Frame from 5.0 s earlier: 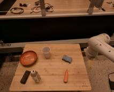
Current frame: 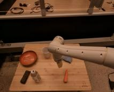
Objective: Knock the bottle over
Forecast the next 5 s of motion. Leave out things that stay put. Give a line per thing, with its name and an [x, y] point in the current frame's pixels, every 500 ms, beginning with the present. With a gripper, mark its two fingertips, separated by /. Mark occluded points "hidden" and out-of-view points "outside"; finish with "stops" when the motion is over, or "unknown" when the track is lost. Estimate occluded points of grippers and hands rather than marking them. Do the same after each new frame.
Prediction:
clear plastic bottle with white cap: [36, 77] [36, 77] [35, 77] [35, 77] [35, 77] [35, 77] [34, 76] [34, 76] stops
robot's right gripper: [60, 67]/[57, 59] [56, 66]/[55, 63] [54, 67]/[53, 65] [53, 68]/[52, 66] [51, 69]/[50, 67] [48, 70]/[47, 69] [44, 71]/[43, 70] [42, 72]/[41, 71] [39, 73]/[38, 72] [37, 73]/[36, 72] [36, 73]/[35, 71]

